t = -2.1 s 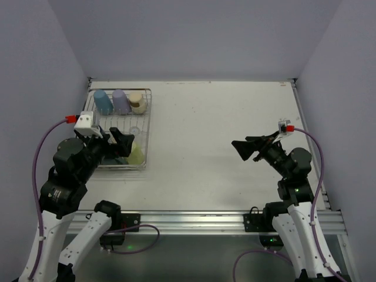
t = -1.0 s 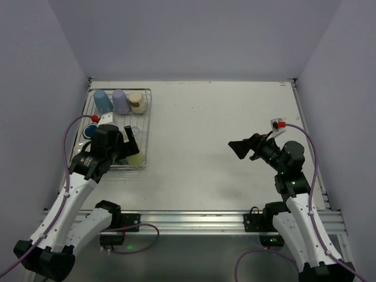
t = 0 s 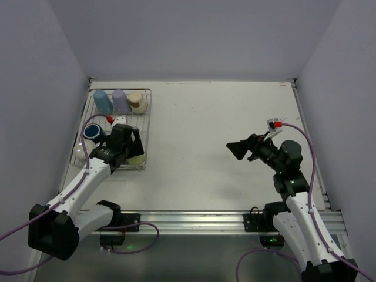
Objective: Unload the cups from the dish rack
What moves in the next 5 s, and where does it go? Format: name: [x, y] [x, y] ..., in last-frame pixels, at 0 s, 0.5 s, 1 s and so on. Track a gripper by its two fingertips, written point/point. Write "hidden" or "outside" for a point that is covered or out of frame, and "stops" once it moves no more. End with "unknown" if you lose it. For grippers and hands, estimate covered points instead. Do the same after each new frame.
pale yellow mug: [135, 153] [134, 146] [141, 134] [161, 131] [170, 135] [175, 134] [223, 117] [249, 111] [249, 113] [249, 113] hidden
robot's left gripper: [122, 152]/[140, 148] [122, 149]/[139, 146] [121, 132]/[139, 129] [151, 131]/[161, 130] [160, 134]/[166, 134] [162, 135]/[167, 137] [142, 135]/[158, 142] [146, 150]/[162, 157] [144, 149]/[161, 156] [126, 146]/[146, 145] [105, 155]/[124, 143]
robot's right gripper: [227, 144]/[239, 141] [228, 143]/[239, 140] [218, 143]/[225, 140] [191, 150]/[194, 146] [181, 142]/[183, 139] [175, 138]/[175, 138] [220, 117]/[221, 117] [242, 110]/[243, 110] [239, 112]/[245, 112] [235, 102]/[254, 103] [215, 124]/[232, 123]

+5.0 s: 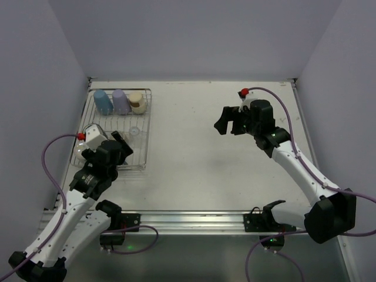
grey-teal mug: [115, 157] [115, 157] [115, 157] [117, 155] [124, 141] [149, 135] [164, 135] [177, 129] [209, 107] [221, 111] [222, 112]
robot's left gripper: [105, 155]/[124, 143] [95, 161]/[112, 146] [100, 158]/[115, 148] [104, 157]/[119, 147] [108, 142]/[123, 134] [140, 131]/[149, 129] [153, 132]/[159, 132] [146, 131]/[158, 133] [137, 141]/[154, 144] [136, 141]/[154, 146] [125, 141]/[145, 142]
robot's right gripper: [215, 124]/[232, 123] [211, 124]/[226, 121] [210, 124]/[226, 121] [209, 125]/[224, 122] [195, 131]/[205, 130] [178, 137]/[182, 138] [168, 135]/[169, 136] [180, 127]/[180, 128] [207, 99]/[208, 99] [214, 115]/[215, 115] [208, 112]/[222, 108]

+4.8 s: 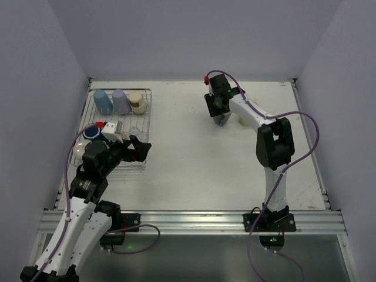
white patterned mug with orange inside: [86, 151] hidden hidden [91, 151] [92, 151] [92, 151] [97, 154] [106, 144] [144, 131] [166, 133] [171, 134]
robot's left gripper: [132, 141]/[150, 144] [108, 142]/[129, 137] [88, 150]/[109, 138] [75, 158]/[93, 143] [75, 157]/[93, 143] [75, 157]/[93, 143] [79, 158]/[96, 144] [84, 148]/[103, 135] [125, 129]/[138, 123] [153, 126]/[161, 127] [158, 128]/[163, 133]
robot's right gripper: [212, 115]/[219, 112] [206, 108]/[224, 104] [203, 115]/[220, 110] [200, 117]/[215, 111] [191, 125]/[206, 116] [190, 126]/[205, 116] [190, 126]/[204, 117] [186, 120]/[200, 113] [186, 119]/[197, 120] [180, 128]/[185, 132] [174, 134]/[174, 135]

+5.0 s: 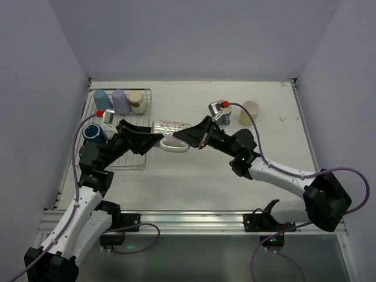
white patterned mug with orange inside: [172, 135] [170, 132] [169, 121] [187, 115] [194, 113] stops
small clear glass: hidden hidden [135, 135] [135, 135] [135, 135] [135, 135] hidden hidden hidden [160, 136] [164, 140]
robot's left gripper: [158, 129]/[162, 134] [147, 125]/[158, 132] [114, 131]/[135, 130] [112, 134]/[133, 132] [114, 135]/[135, 132] [118, 136]/[137, 134] [124, 136]/[140, 132] [127, 132]/[140, 128] [128, 130]/[138, 127] [134, 126]/[143, 124] [157, 136]/[161, 136]
robot's right gripper: [174, 134]/[174, 135] [172, 137]/[172, 137] [166, 122]/[167, 122] [178, 113]/[180, 112] [186, 117]/[187, 116] [183, 115]/[196, 107] [187, 123]/[199, 117] [193, 138]/[203, 133] [194, 143]/[203, 137] [184, 145]/[191, 140] [174, 145]/[179, 142]

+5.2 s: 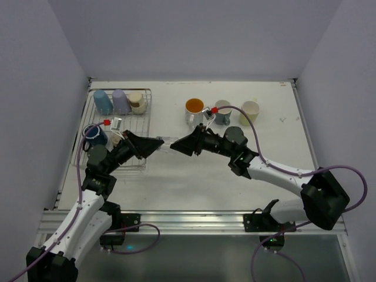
small clear glass: [167, 144] [180, 141] hidden hidden [248, 135] hidden hidden hidden hidden hidden [248, 135]
small speckled beige cup: [119, 139] hidden hidden [119, 139] [119, 139] [119, 139] [119, 139] [120, 139] [126, 136] [132, 134] [151, 143]
robot's left gripper: [160, 139]/[163, 140] [149, 134]/[159, 137] [131, 140]/[149, 145] [133, 143]/[151, 148] [132, 144]/[151, 148] [117, 143]/[136, 140] [109, 139]/[127, 132] [110, 139]/[126, 133] [113, 140]/[126, 134] [121, 132]/[133, 126] [150, 141]/[154, 139]
robot's right gripper: [171, 146]/[174, 144] [172, 144]/[172, 144] [228, 133]/[228, 133] [242, 134]/[242, 134] [236, 132]/[250, 133] [224, 136]/[239, 135] [221, 137]/[234, 135] [219, 137]/[232, 135] [218, 138]/[232, 135] [186, 141]/[195, 136] [162, 149]/[169, 144]

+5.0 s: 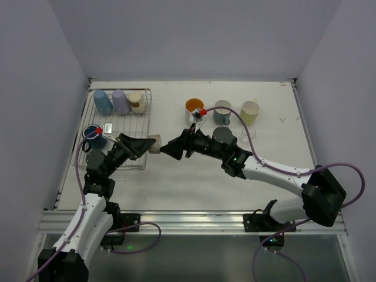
small speckled beige cup: [153, 144] [157, 142] [178, 143] [216, 139] [222, 139] stops
robot's left gripper: [151, 141]/[154, 139] [153, 139]/[153, 138] [135, 125]/[148, 125] [120, 138]/[140, 137] [110, 139]/[131, 134] [92, 140]/[111, 129] [84, 135]/[101, 122] [87, 131]/[105, 123] [78, 132]/[98, 123] [84, 138]/[102, 130] [90, 140]/[106, 131]
robot's right gripper: [161, 149]/[168, 144] [153, 149]/[155, 148] [174, 147]/[174, 147] [212, 143]/[212, 143] [216, 141]/[219, 140] [206, 137]/[224, 132] [202, 137]/[220, 132] [201, 137]/[219, 131] [200, 138]/[217, 132] [199, 138]/[216, 132] [197, 139]/[213, 134]

